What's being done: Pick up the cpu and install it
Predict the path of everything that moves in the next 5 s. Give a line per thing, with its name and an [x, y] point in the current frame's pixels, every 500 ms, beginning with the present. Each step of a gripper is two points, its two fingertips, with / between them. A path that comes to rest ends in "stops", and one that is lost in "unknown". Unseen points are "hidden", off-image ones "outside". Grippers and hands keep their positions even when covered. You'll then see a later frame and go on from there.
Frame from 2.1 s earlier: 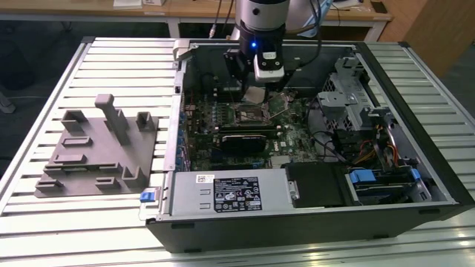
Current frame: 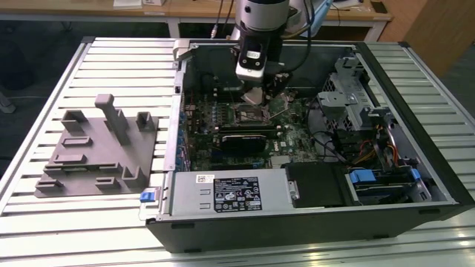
gripper: [264, 108]/[250, 98] [264, 109]/[250, 98] [263, 110]/[251, 98] [263, 111]/[252, 98] [262, 111]/[253, 98] [261, 112]/[254, 99] [260, 114]/[254, 100] stops

